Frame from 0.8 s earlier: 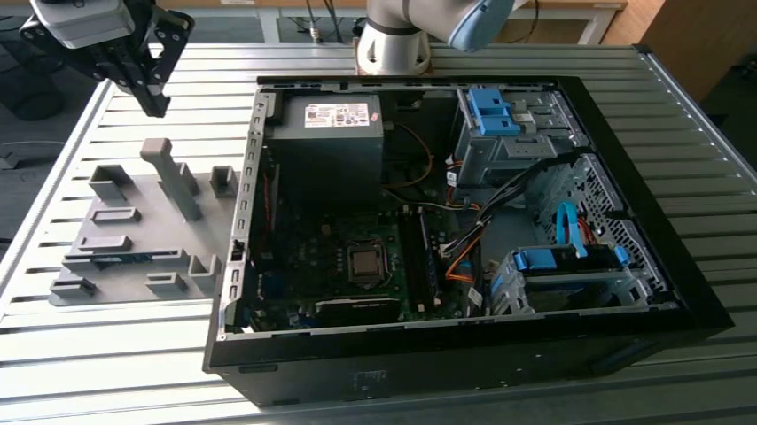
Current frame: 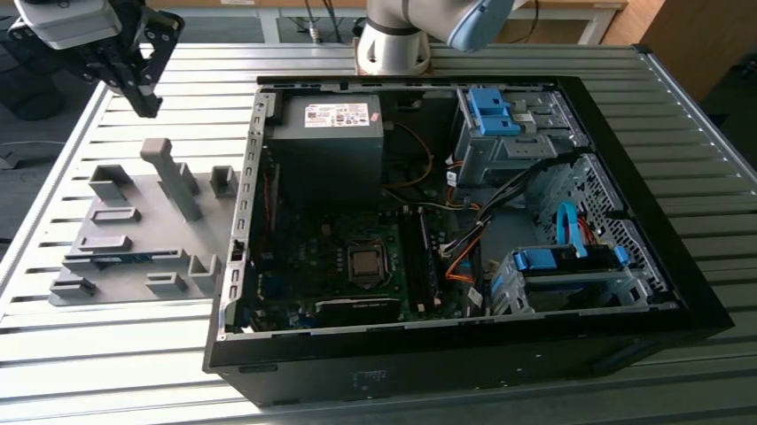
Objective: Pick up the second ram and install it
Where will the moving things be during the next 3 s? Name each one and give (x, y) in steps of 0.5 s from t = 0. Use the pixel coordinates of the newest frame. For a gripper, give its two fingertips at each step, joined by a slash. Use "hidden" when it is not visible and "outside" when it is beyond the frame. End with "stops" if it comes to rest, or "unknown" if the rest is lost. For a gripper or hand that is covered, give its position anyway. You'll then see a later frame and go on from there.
gripper: (155, 120)/(154, 120) (142, 121)/(141, 121) (126, 122)/(126, 122) (115, 129)/(115, 129) (101, 137)/(101, 137) (81, 141)/(80, 141) (60, 143)/(59, 143)

